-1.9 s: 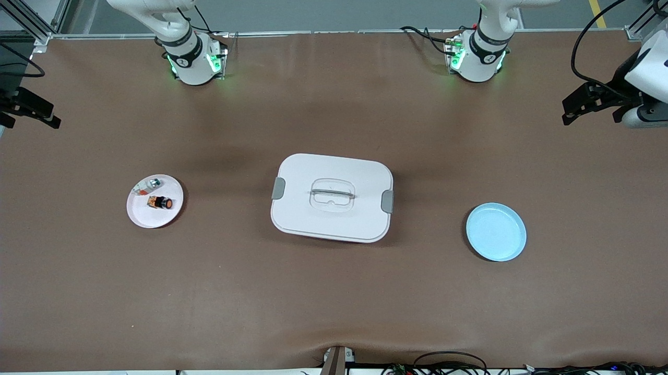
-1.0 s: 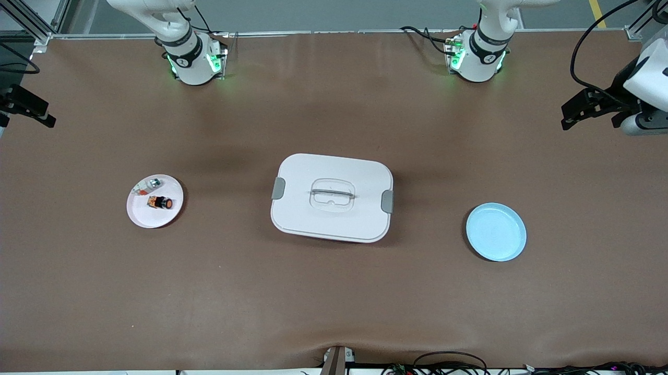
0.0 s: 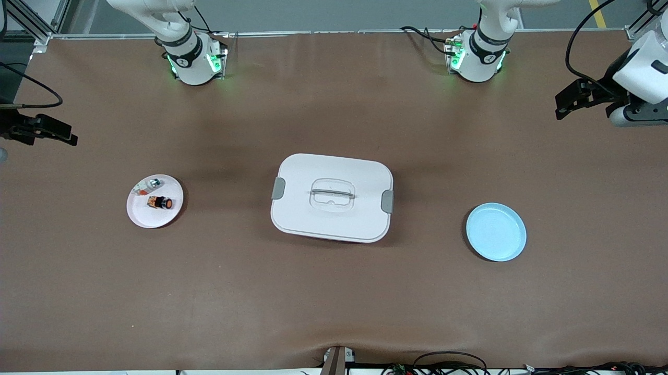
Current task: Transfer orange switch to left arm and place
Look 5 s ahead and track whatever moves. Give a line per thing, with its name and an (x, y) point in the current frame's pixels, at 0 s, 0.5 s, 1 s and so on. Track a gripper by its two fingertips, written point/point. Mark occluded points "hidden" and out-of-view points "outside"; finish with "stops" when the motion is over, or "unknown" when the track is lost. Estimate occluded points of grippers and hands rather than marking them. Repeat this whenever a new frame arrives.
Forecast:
orange and black switch: (160, 202) (160, 202) (160, 202) (160, 202) (160, 202) (160, 202) (160, 202) (160, 202) (160, 202) (160, 202) (173, 198)
robot's left gripper: (560, 116)/(606, 114) (559, 116)/(605, 114) (557, 123)/(602, 121) stops
robot's right gripper: (35, 141)/(74, 141) (48, 154)/(85, 155) (55, 180)/(89, 182) (85, 198)/(115, 200) (114, 201)/(141, 203) (127, 199)/(153, 202) (142, 203)/(167, 205) (142, 204)/(167, 205) (142, 202)/(167, 204) (148, 202)/(166, 204) (158, 198)/(175, 201)

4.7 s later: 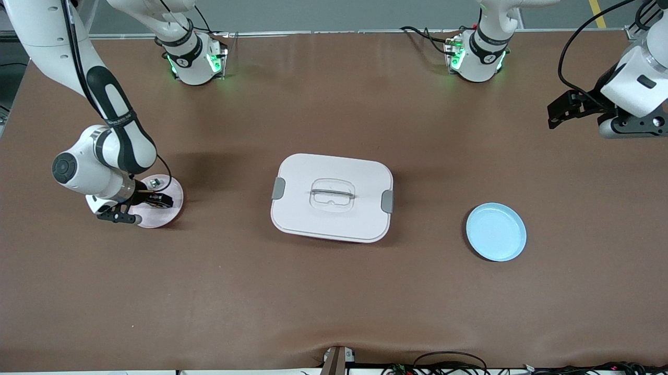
orange and black switch: (160, 202) (181, 195) (210, 187) (256, 176) (298, 167) (323, 165) (338, 160) (345, 157) (350, 154) (367, 158) (403, 173)
robot's left gripper: (552, 125)/(597, 124) (552, 125)/(597, 124) (543, 126)/(588, 126) (480, 118)/(522, 120) (416, 114)/(455, 125) (364, 121)/(395, 134) (355, 135)/(380, 144) (344, 151)/(367, 158) (343, 155)/(355, 158) (344, 156)/(355, 159) (367, 171)/(379, 174)
robot's right gripper: (152, 201)/(170, 203) (161, 195)/(178, 200) (203, 182)/(220, 192) (257, 167)/(271, 184) (297, 157)/(308, 178) (324, 159)/(333, 183) (340, 154)/(348, 178) (354, 147)/(361, 172) (357, 146)/(363, 172) (358, 147)/(363, 173) (334, 156)/(347, 186)

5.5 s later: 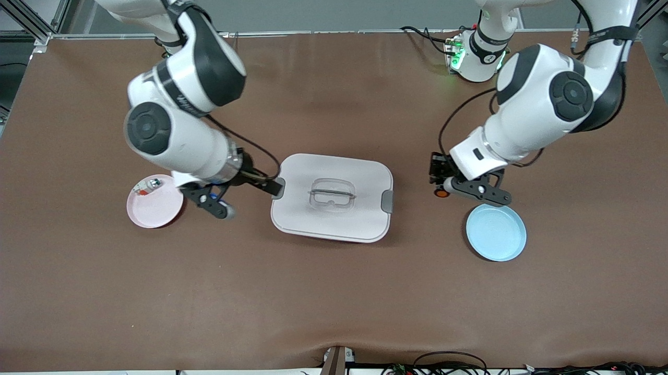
orange and black switch: (441, 189) (476, 201) (494, 214) (498, 226) (497, 232) stops
robot's left gripper: (433, 180)/(445, 184) (475, 192)/(486, 199) (499, 207)/(507, 216) (503, 221)/(509, 231) (496, 229)/(500, 239) (494, 226)/(500, 241) (502, 224)/(515, 252) (521, 211)/(544, 239) (522, 193)/(558, 212) (529, 182)/(570, 186) (557, 183)/(600, 182)
robot's right gripper: (246, 171)/(275, 188) (153, 170)/(188, 176) (102, 159)/(139, 160) (95, 160)/(132, 160) (80, 160)/(119, 162) (49, 154)/(91, 157) (41, 149)/(84, 152) (32, 148)/(75, 150) (28, 145)/(72, 146) (20, 137)/(64, 137) (22, 126)/(65, 126)

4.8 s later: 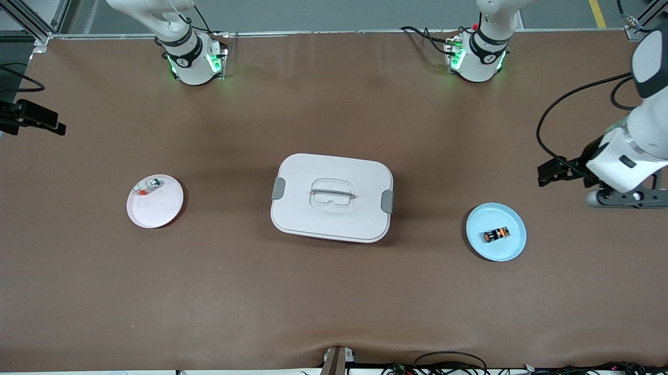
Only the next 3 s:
robot's left gripper: (542, 182)/(583, 183) (574, 155)/(621, 151) (576, 128)/(623, 123) (574, 128)/(620, 123) (577, 122)/(625, 122) (575, 121)/(623, 120) unknown

